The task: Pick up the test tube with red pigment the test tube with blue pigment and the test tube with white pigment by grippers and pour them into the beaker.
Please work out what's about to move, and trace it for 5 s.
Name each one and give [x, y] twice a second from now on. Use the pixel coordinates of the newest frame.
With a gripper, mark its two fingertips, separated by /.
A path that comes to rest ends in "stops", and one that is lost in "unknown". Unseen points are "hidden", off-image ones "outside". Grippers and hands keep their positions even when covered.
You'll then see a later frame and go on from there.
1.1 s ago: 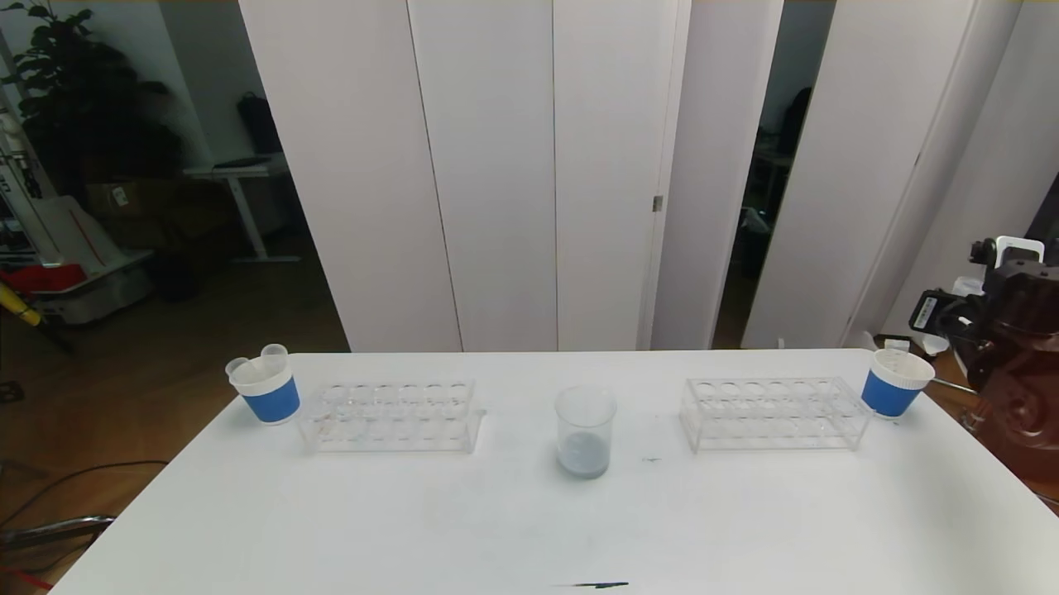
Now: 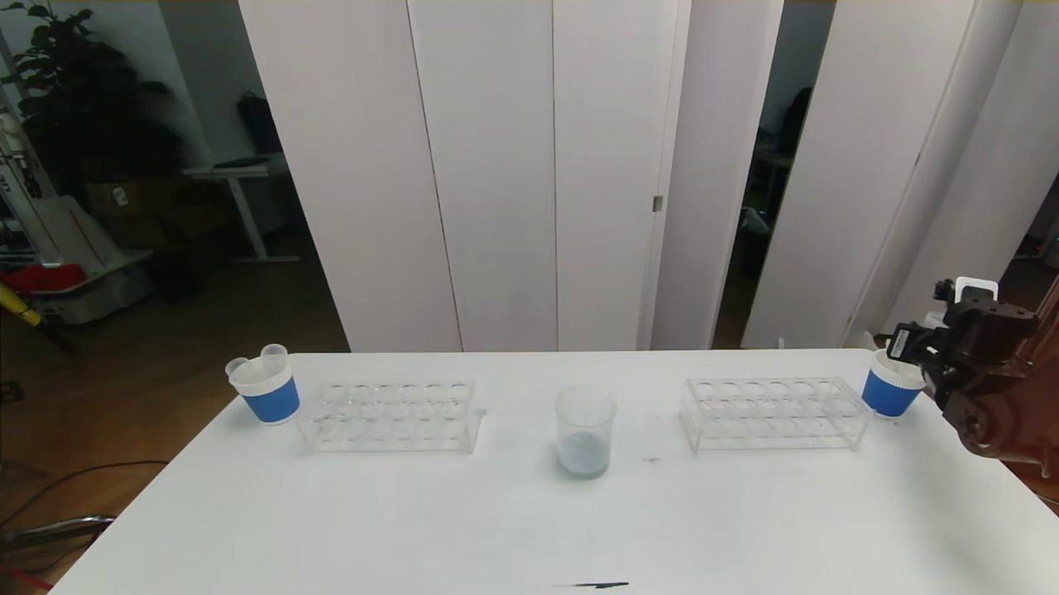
clear test tube: [917, 350] [914, 357] [912, 364] [901, 366] [887, 375] stops
right gripper: [913, 339]/[933, 339] [911, 345]/[931, 345] [908, 350]/[928, 350] [883, 338]/[944, 341] [895, 322]/[963, 326] [932, 287]/[1000, 292] [983, 200]/[1051, 209] outside outside outside outside

